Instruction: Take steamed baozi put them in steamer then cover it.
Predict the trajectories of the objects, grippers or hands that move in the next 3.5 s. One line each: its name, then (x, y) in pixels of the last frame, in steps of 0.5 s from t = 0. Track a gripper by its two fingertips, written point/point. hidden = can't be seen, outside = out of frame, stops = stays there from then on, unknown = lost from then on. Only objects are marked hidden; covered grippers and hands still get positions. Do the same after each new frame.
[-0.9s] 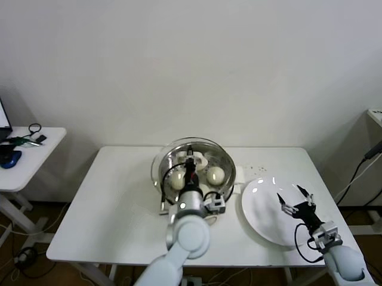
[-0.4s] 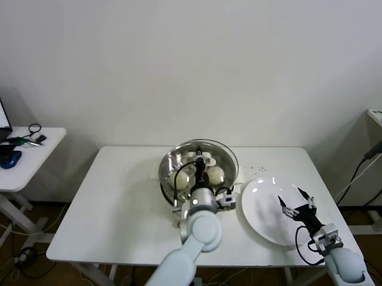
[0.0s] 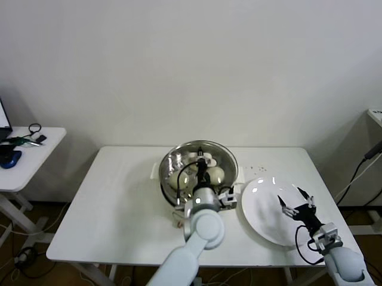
robot's left gripper: (200, 147)/(200, 148) (198, 149)/(198, 150) (198, 150)/(198, 151) (197, 150)/(197, 155) (195, 146)/(197, 161) (185, 149)/(189, 167) (137, 151)/(154, 167) (97, 174)/(125, 180)

